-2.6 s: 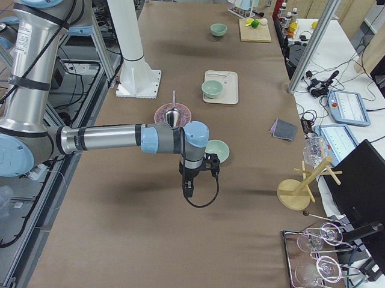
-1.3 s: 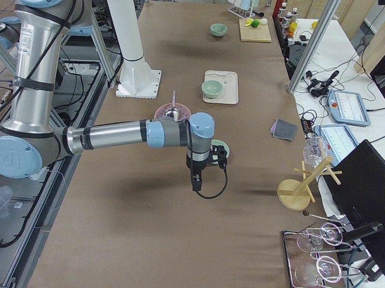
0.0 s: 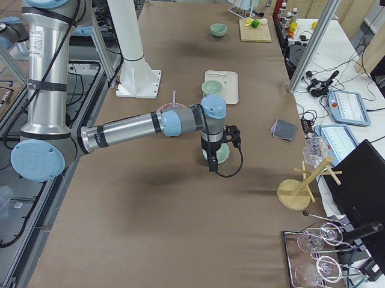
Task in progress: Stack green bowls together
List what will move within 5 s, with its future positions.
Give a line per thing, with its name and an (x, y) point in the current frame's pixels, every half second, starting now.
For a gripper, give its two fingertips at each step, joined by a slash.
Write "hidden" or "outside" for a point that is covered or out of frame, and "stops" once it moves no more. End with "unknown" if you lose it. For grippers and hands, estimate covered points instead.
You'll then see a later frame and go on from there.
green bowl: (218, 29) (218, 29) (218, 29) (218, 29) (218, 29) (218, 30) (223, 32) (223, 42) (220, 59) (216, 76) (214, 84)
robot's left gripper: outside (220, 7)/(218, 11) (219, 14)/(217, 18) (217, 21)/(215, 25) (216, 24)/(215, 27) (216, 26)/(216, 26) (220, 25)/(220, 26) (221, 36)/(221, 36) (214, 55)/(214, 56) (210, 73)/(210, 73) (209, 78)/(209, 78)

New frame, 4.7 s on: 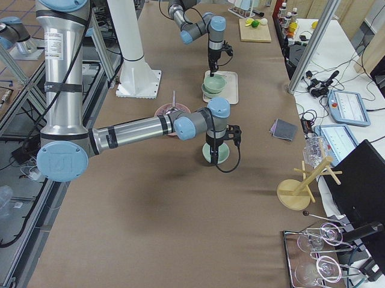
robot's left gripper: (209, 76)/(210, 76) (208, 78)/(208, 79) (208, 79)/(208, 79) (208, 80)/(208, 80) (208, 80)/(208, 80) (208, 80)/(208, 81) (208, 81)/(208, 81) (208, 81)/(208, 81) (208, 79)/(210, 83) (209, 61)/(212, 65) (213, 32)/(214, 37)

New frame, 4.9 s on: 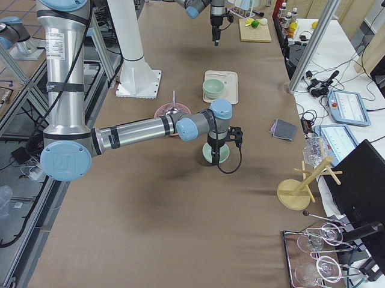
green bowl: (216, 152) (216, 152) (216, 152) (216, 152) (216, 152) (216, 153) (217, 151) (222, 142) (226, 125) (229, 99) (231, 74)
robot's left gripper: (212, 40)/(214, 45) (216, 15)/(215, 20) (215, 8)/(213, 13) (215, 8)/(213, 13) (215, 9)/(213, 13) (215, 9)/(213, 13) (215, 9)/(213, 13) (215, 8)/(213, 12) outside/(211, 5) outside outside
robot's right gripper: (213, 148)/(214, 164) (214, 150)/(215, 166) (216, 154)/(216, 167) (215, 156)/(215, 165) (214, 159)/(214, 165) (213, 160)/(213, 166) (213, 162)/(213, 164) (219, 154)/(219, 154) (231, 132)/(231, 132) (235, 103)/(235, 104) (225, 83)/(225, 83)

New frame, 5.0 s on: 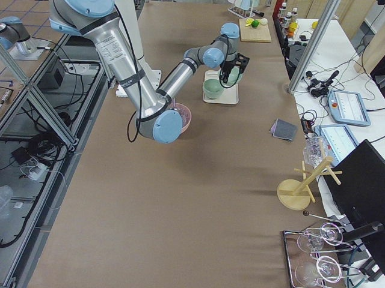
green bowl: (231, 74) (222, 78) (214, 82) (214, 83) stops
robot's right gripper: (226, 83)/(225, 83) (214, 83)/(213, 84) (209, 88)/(209, 88) (209, 90)/(208, 90) (208, 90)/(208, 90) (209, 90)/(209, 91) (209, 91)/(209, 91) (209, 91)/(209, 92) (212, 88)/(210, 92) (223, 85)/(220, 95) (235, 104)/(235, 116)

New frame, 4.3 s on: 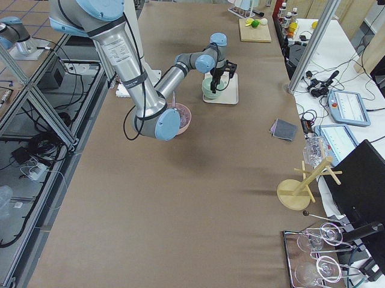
robot's right gripper: (218, 85)/(215, 93) (231, 93)/(230, 105) (234, 128)/(236, 142) (219, 166)/(223, 184) (204, 187)/(204, 208) stops

